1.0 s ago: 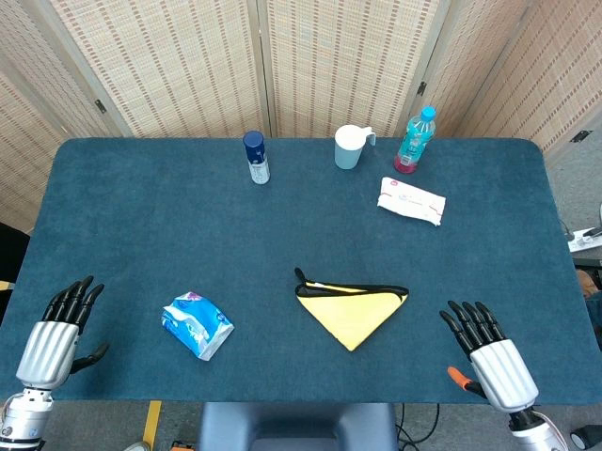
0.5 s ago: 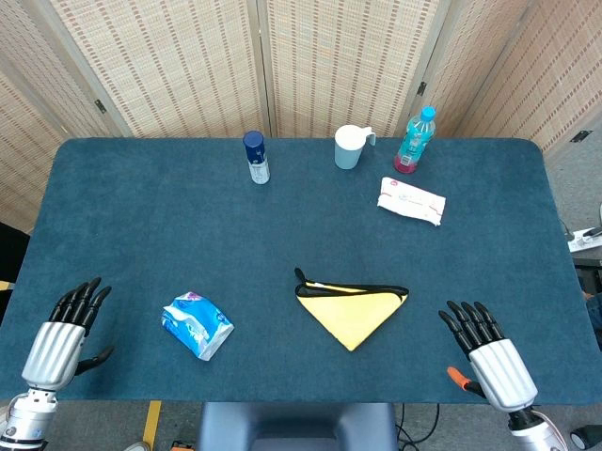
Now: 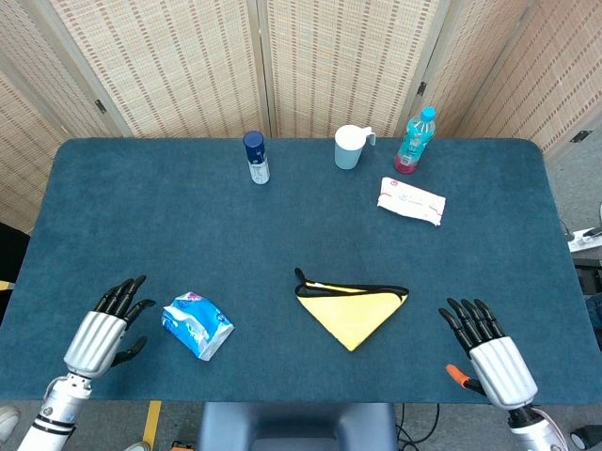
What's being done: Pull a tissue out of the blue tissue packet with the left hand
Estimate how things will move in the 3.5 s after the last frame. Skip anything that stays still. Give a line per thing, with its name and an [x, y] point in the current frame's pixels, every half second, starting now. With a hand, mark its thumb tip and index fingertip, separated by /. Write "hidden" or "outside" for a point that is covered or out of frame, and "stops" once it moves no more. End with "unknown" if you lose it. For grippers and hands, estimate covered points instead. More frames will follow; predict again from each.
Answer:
blue tissue packet: [198, 325] [198, 325] [198, 325] [200, 329] [211, 327] [214, 321] stops
white tissue: [191, 322] [191, 322] [191, 322] [194, 333] [206, 324] [199, 303] [166, 295] [140, 304]
left robot hand: [145, 338]/[153, 303] [177, 333]/[189, 305] [185, 332]/[195, 312] [186, 330]/[191, 322] [190, 316]/[195, 308] [175, 289]/[179, 283] [139, 279]/[142, 273] [117, 288]/[119, 282]

